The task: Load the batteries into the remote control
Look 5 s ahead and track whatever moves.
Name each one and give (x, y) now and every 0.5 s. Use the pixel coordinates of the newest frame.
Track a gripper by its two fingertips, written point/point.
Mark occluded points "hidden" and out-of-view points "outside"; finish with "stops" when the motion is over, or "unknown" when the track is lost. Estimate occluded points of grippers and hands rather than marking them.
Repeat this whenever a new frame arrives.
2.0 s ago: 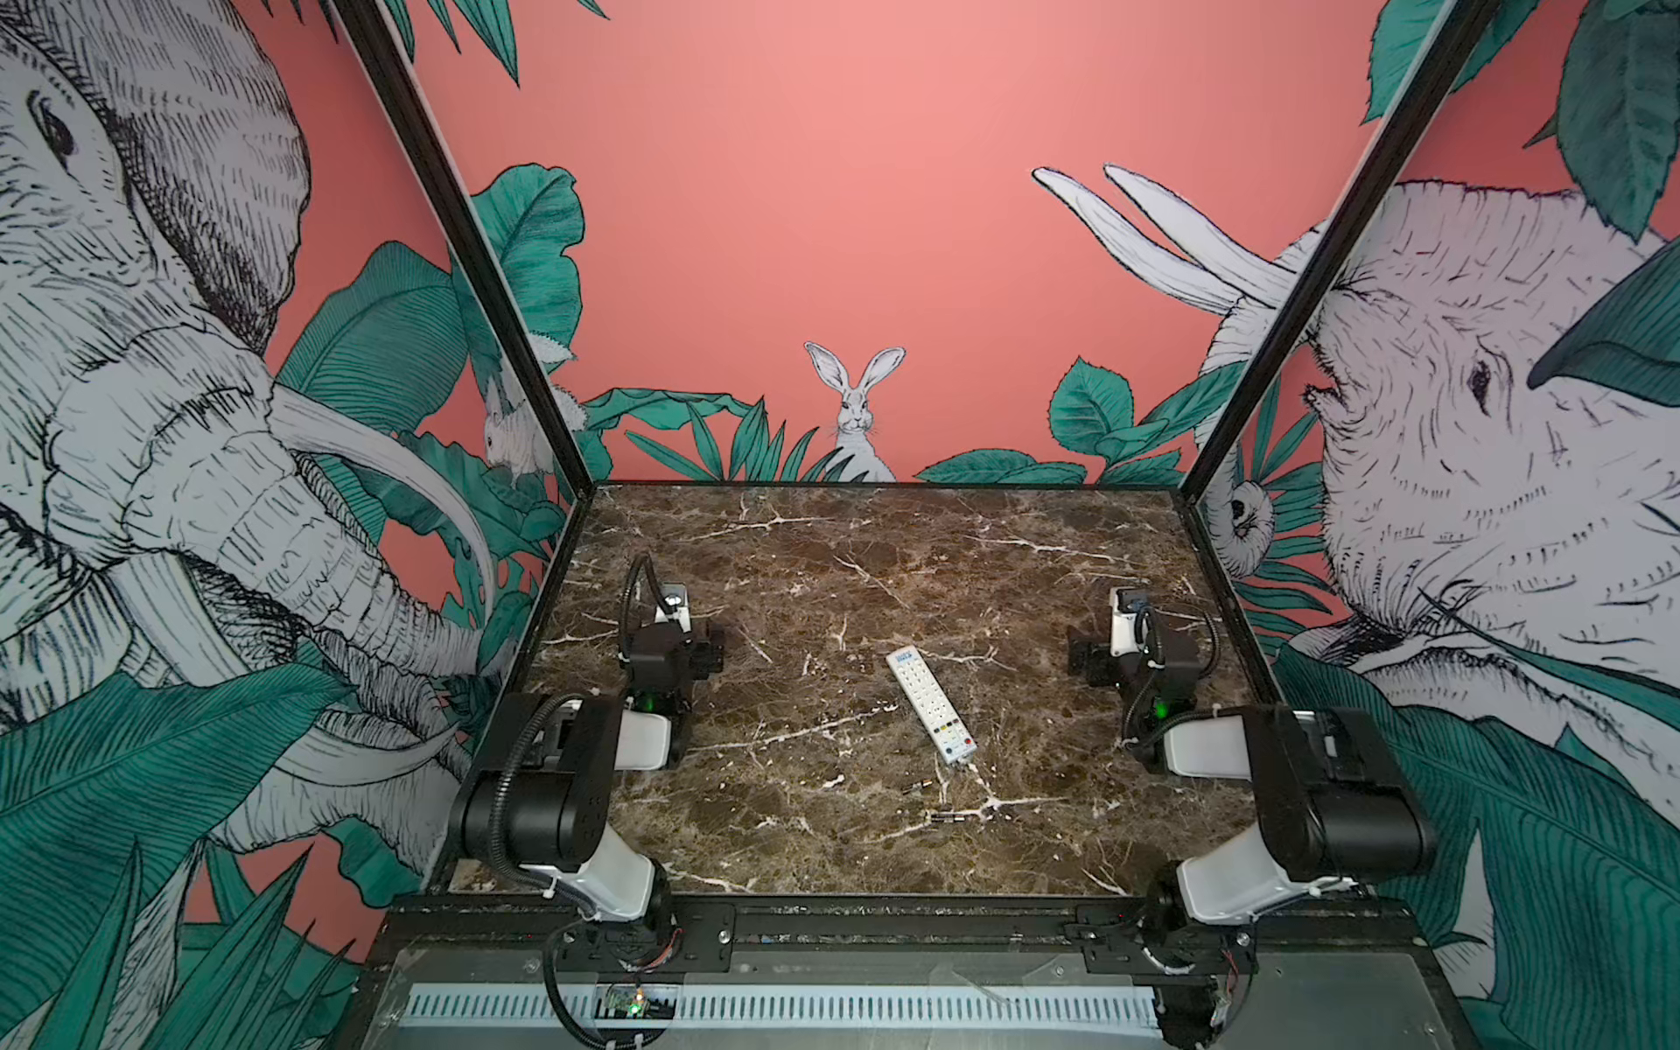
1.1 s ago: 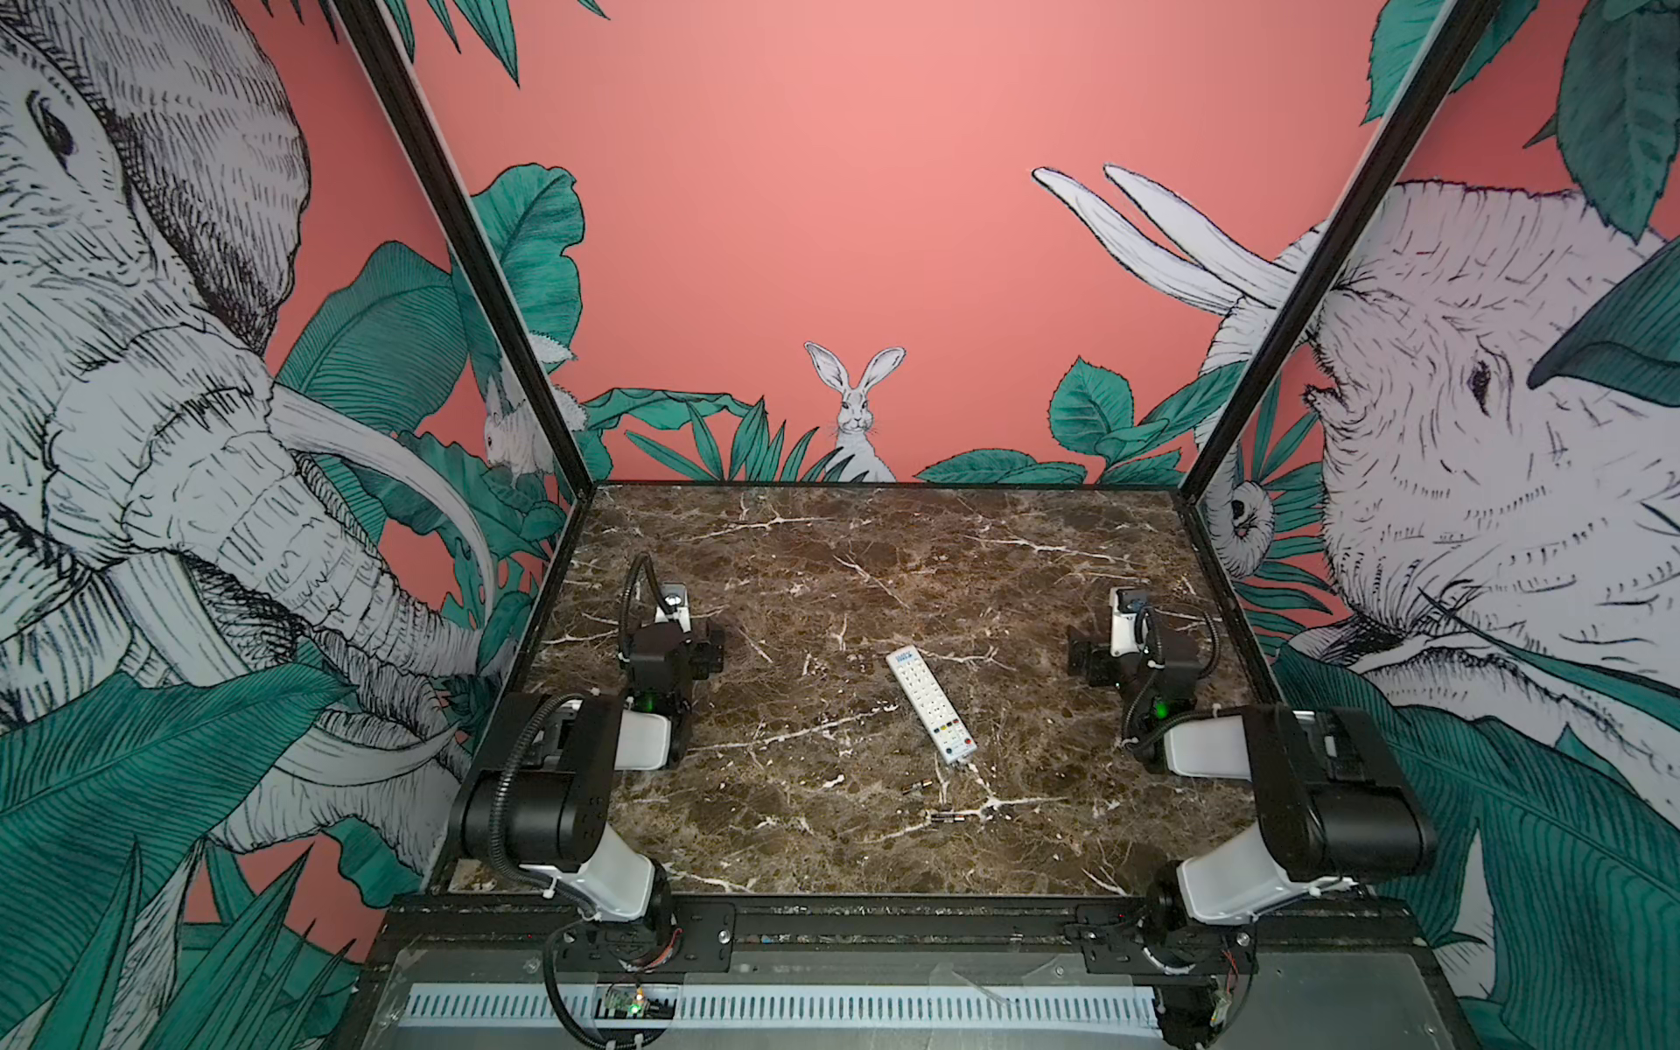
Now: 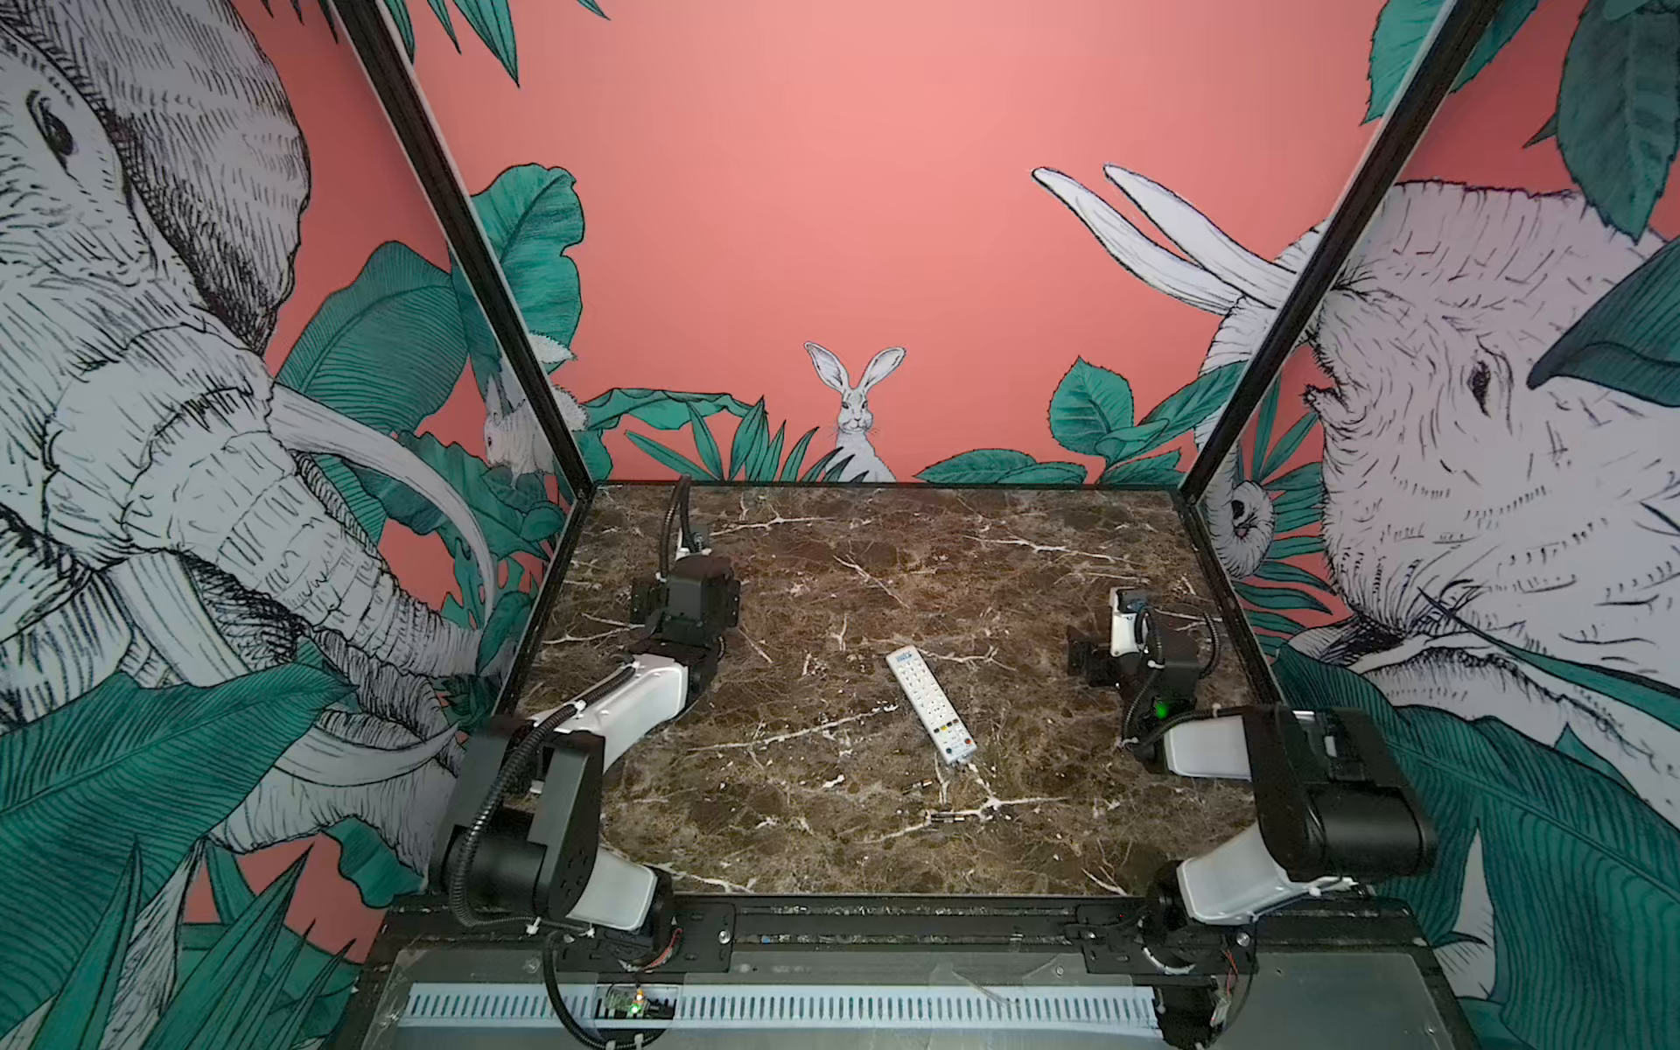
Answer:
white remote control: (929, 703) (929, 703) (929, 703) (929, 703) (929, 701) (940, 685) (928, 637) (902, 619) (853, 627) stops
left gripper: (735, 614)/(732, 585) (793, 640)/(795, 609) (805, 669)/(809, 633) (811, 669)/(816, 622) (819, 669)/(827, 619) (837, 667)/(843, 619) (835, 667)/(840, 619) (830, 669)/(838, 619) (827, 669)/(835, 619) (817, 669)/(826, 617) (809, 665)/(819, 615)
right gripper: (1071, 669)/(1071, 635) (1063, 669)/(1063, 635) (1015, 684)/(1009, 651) (953, 761)/(940, 717) (942, 766)/(927, 730) (974, 759)/(958, 714) (965, 652)/(956, 617) (927, 615)/(919, 581) (879, 640)/(868, 605) (869, 672)/(855, 633) (869, 674)/(854, 637)

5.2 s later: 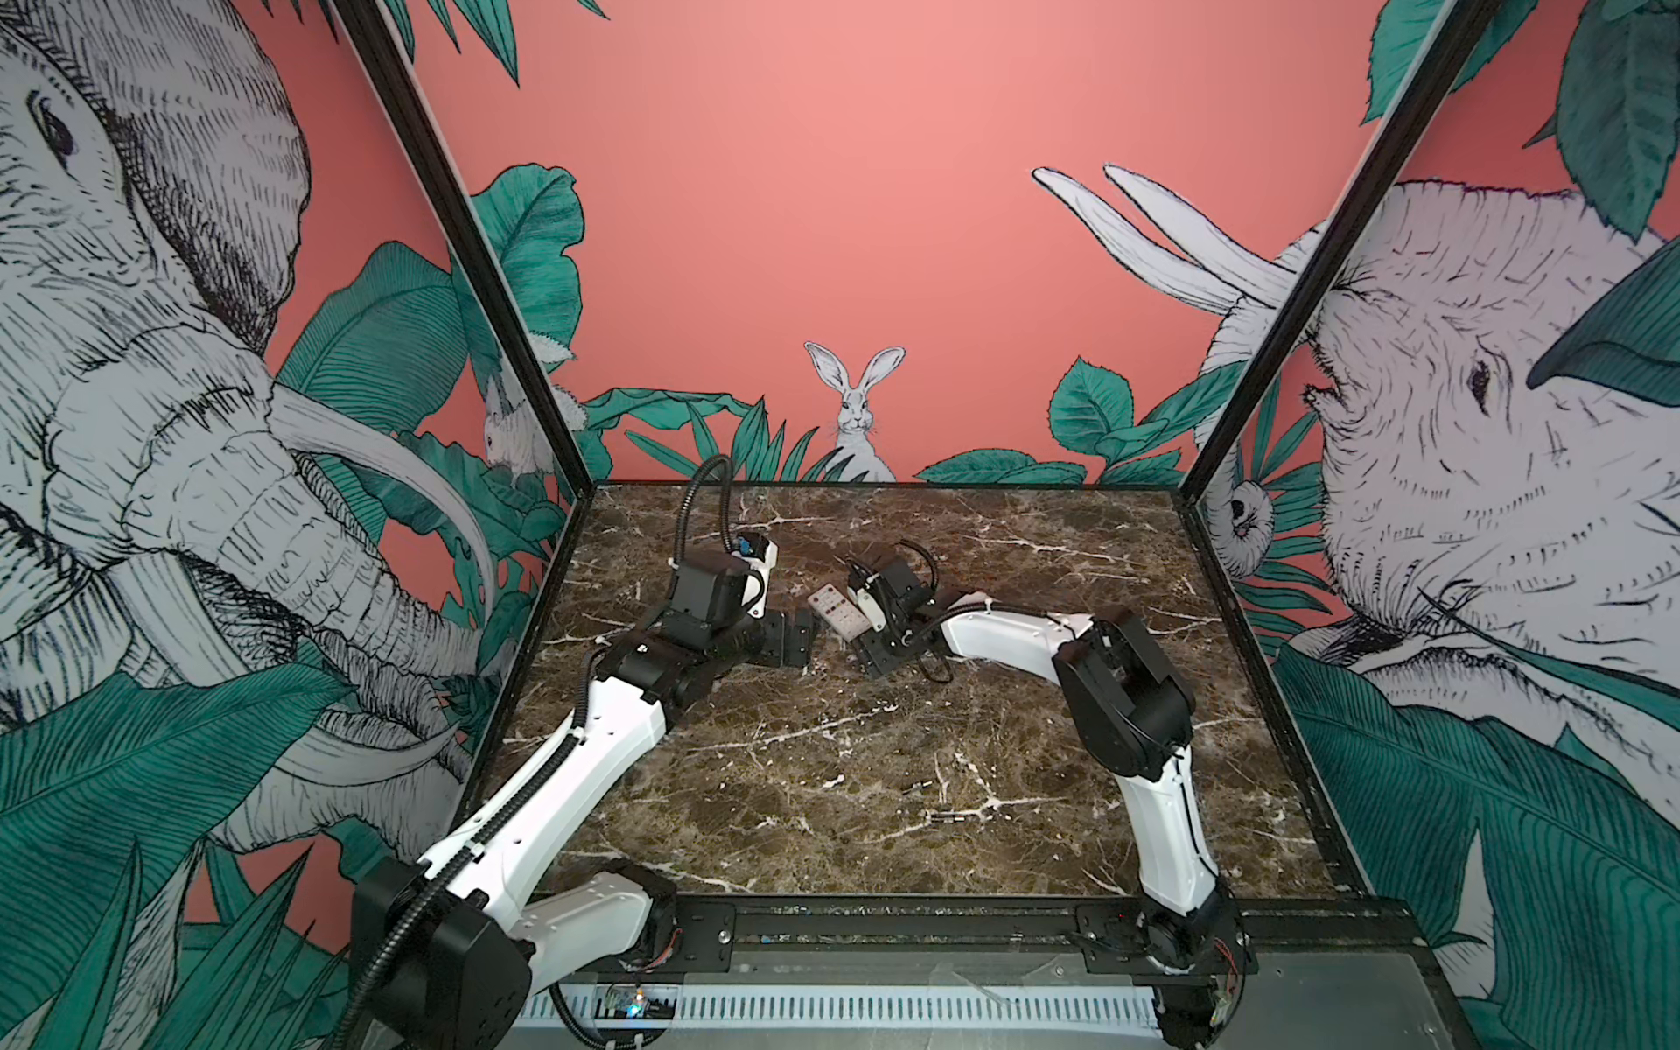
white remote control: (853, 627) (855, 623) (873, 606) (883, 594) (880, 589) (881, 592) (879, 592) (860, 588) (840, 594) (836, 597) (856, 592)
left gripper: (806, 664)/(816, 614) (809, 663)/(820, 618) (848, 630)/(855, 608) (875, 608)/(880, 600) (880, 607)/(886, 597) (876, 590)/(883, 579) (873, 575)/(878, 564) (864, 572)/(864, 560) stops
right gripper: (869, 675)/(853, 638) (879, 673)/(861, 636) (892, 654)/(889, 632) (898, 642)/(906, 629) (898, 639)/(908, 628) (900, 642)/(911, 632) (896, 644)/(907, 634) (885, 652)/(895, 642) (860, 657)/(870, 648) (840, 651)/(853, 641) (854, 644)/(866, 633)

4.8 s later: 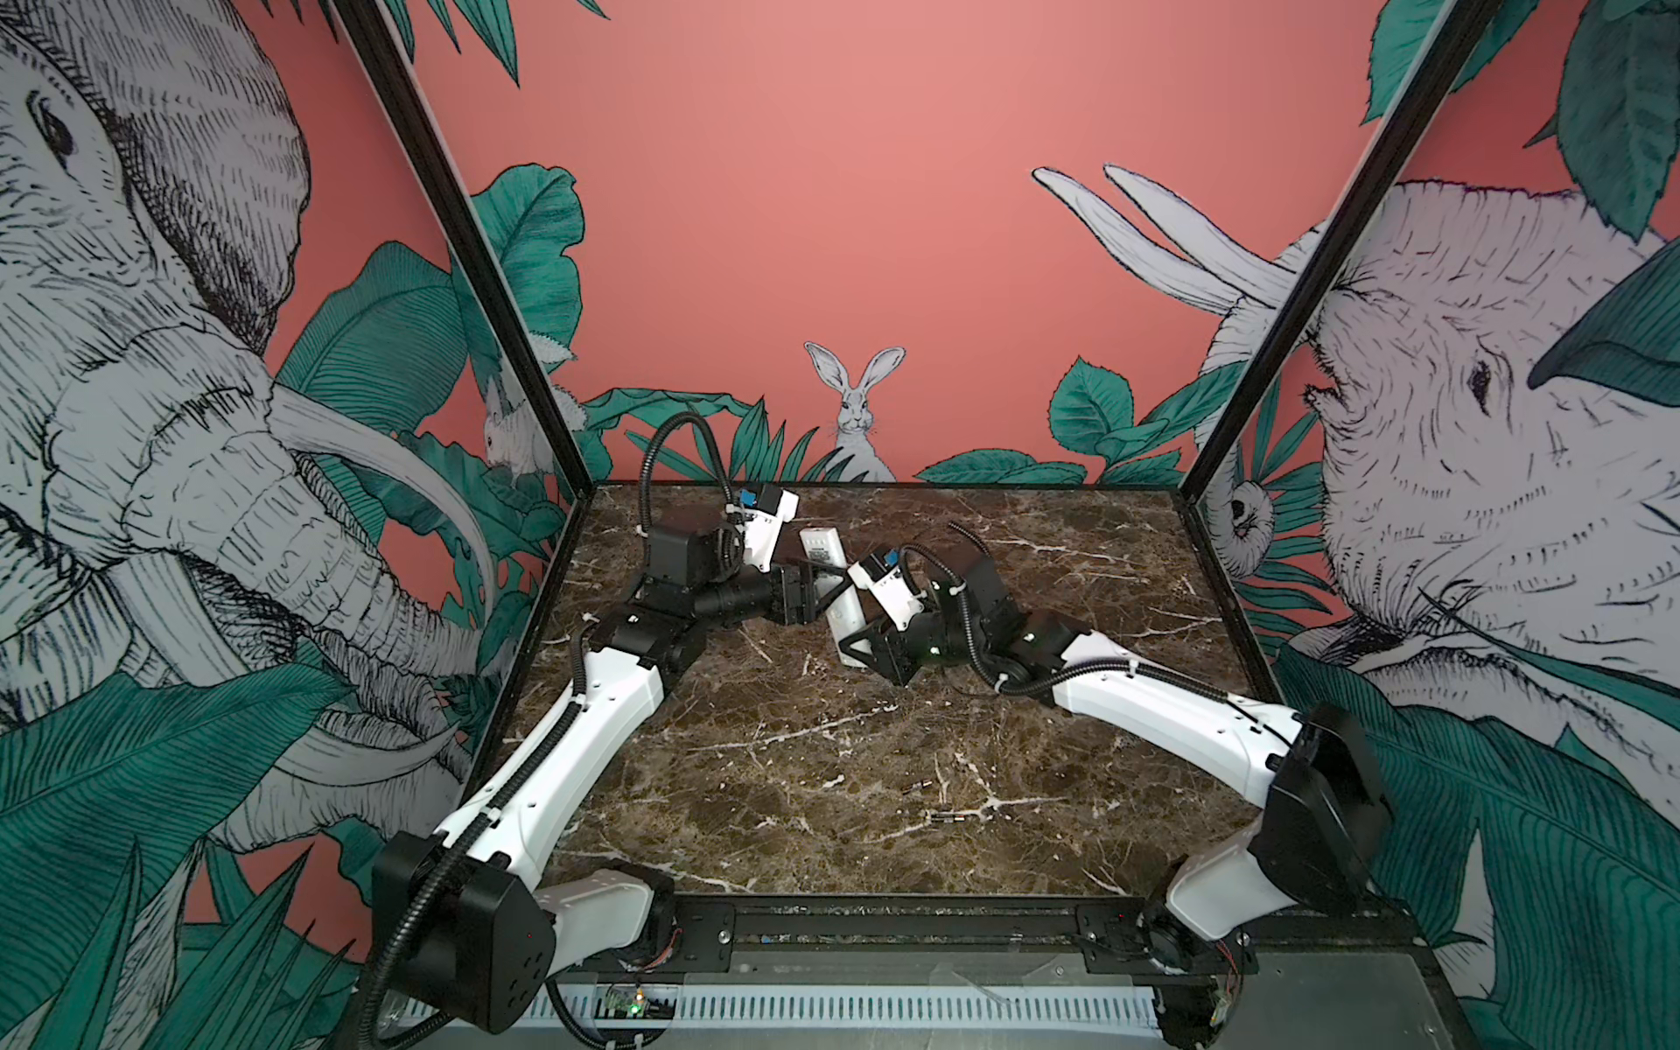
white remote control: (837, 596) (885, 585) (882, 617) (887, 626) (890, 631) (870, 614) (823, 609) (802, 641) (791, 658) stops
white battery cover: (848, 635) (890, 633) (892, 667) (900, 677) (903, 682) (886, 661) (843, 648) (824, 671) (814, 684) stops
left gripper: (853, 583)/(848, 570) (872, 583)/(869, 572) (900, 606)/(890, 601) (899, 605)/(888, 598) (899, 604)/(889, 596) (879, 587)/(869, 579) (827, 586)/(818, 579) (802, 621)/(791, 615) (788, 639)/(778, 634) stops
right gripper: (837, 646)/(850, 635) (879, 640)/(890, 630) (885, 675)/(895, 664) (894, 685)/(904, 675) (898, 690)/(908, 680) (894, 679)/(903, 669) (882, 656)/(888, 646) (851, 661)/(854, 650) (821, 674)/(824, 661) (809, 670)/(812, 657) (804, 677)/(809, 664)

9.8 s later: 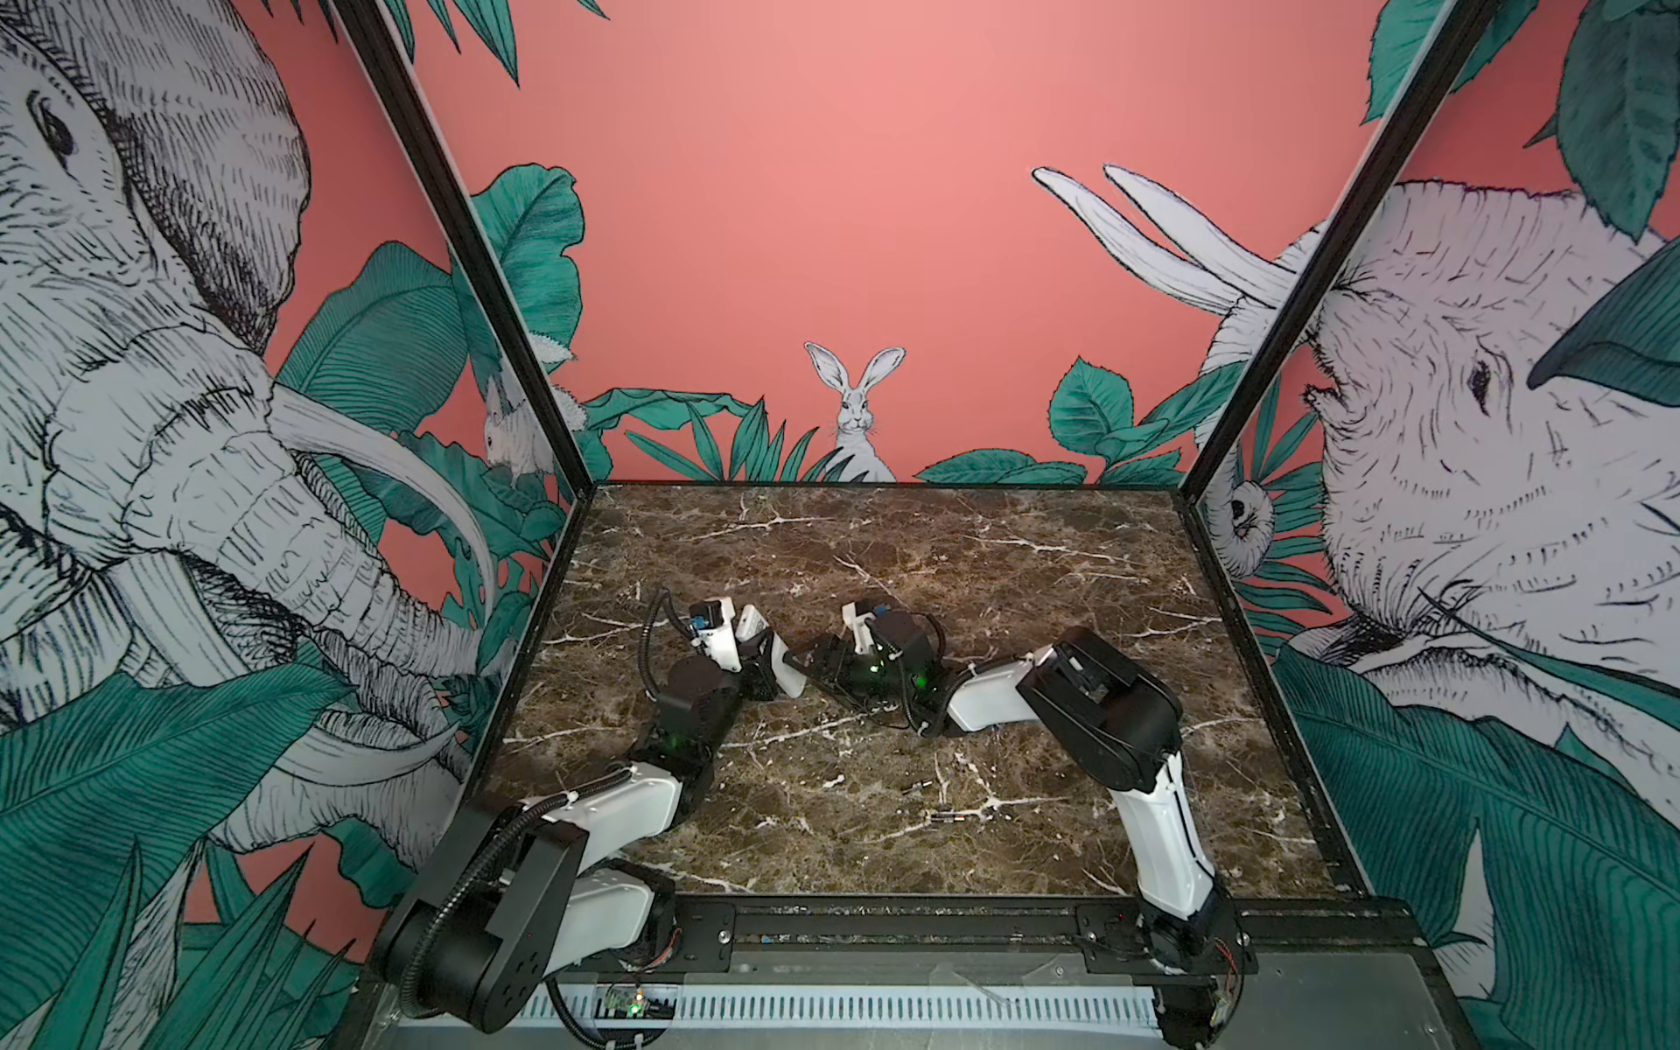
white remote control: (772, 651) (767, 649) (775, 647) (785, 647) (789, 650) (790, 651) (792, 651) (793, 654) (793, 635) stops
white battery cover: (790, 680) (786, 678) (792, 676) (801, 676) (805, 679) (808, 680) (830, 701) (843, 711) stops
left gripper: (772, 633)/(761, 630) (767, 630)/(757, 628) (777, 628)/(766, 626) (788, 629)/(777, 626) (794, 632)/(781, 629) (795, 633)/(782, 630) (795, 633)/(784, 630) (795, 635)/(785, 633) (797, 613)/(787, 610) (803, 602)/(792, 600) (801, 598)/(791, 595)
right gripper: (790, 664)/(793, 654) (784, 662)/(786, 649) (794, 666)/(792, 644) (808, 674)/(801, 643) (818, 681)/(808, 648) (827, 686)/(815, 652) (828, 682)/(815, 648) (853, 701)/(840, 667) (906, 770)/(885, 734) (947, 820)/(922, 782) (954, 825)/(928, 791)

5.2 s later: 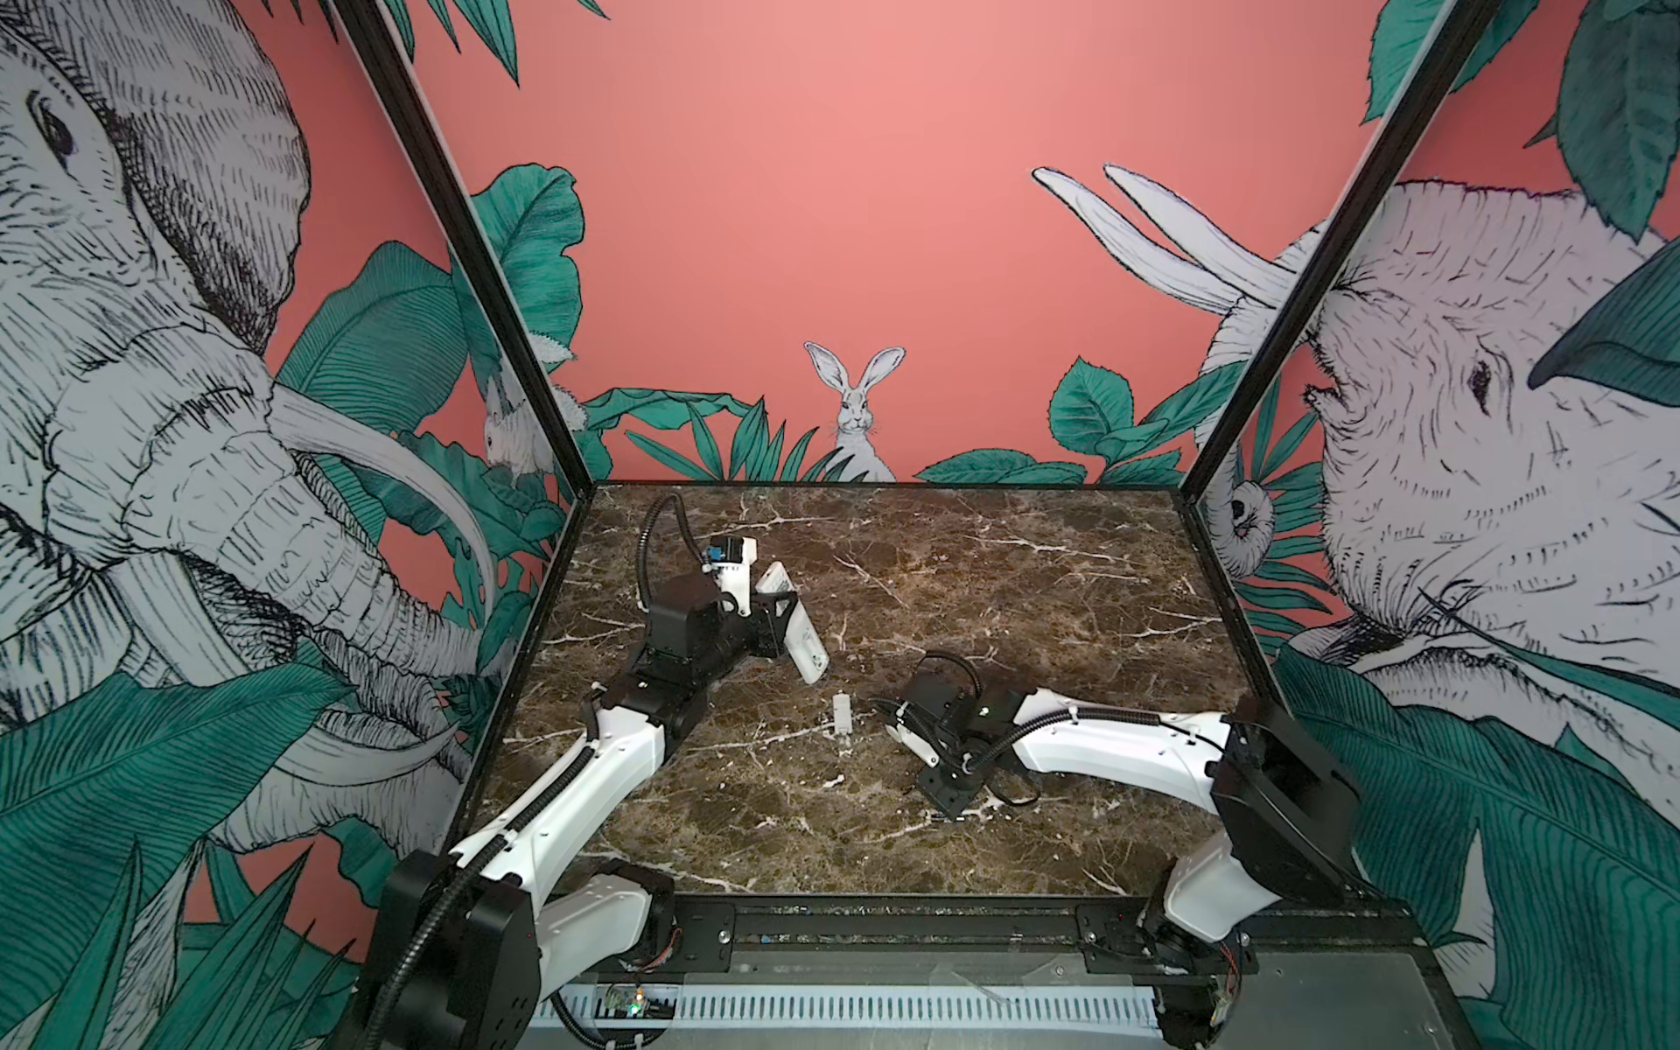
white remote control: (793, 622) (786, 624) (785, 624) (780, 620) (777, 622) (780, 625) (791, 638) (814, 664) (827, 675) (835, 664) (840, 661)
left gripper: (798, 596)/(788, 593) (791, 598)/(781, 595) (787, 598)/(777, 596) (782, 593)/(772, 591) (780, 596)/(769, 593) (782, 598)/(772, 596) (794, 612)/(783, 608) (816, 638)/(806, 633) (830, 643)/(819, 638) (837, 633)/(827, 627) (840, 633)/(830, 627)
right gripper: (950, 819)/(924, 787) (948, 817)/(920, 790) (939, 811)/(903, 785) (934, 811)/(898, 785) (932, 811)/(895, 784) (933, 808)/(899, 781) (936, 802)/(903, 771) (940, 785)/(908, 751) (919, 764)/(887, 727) stops

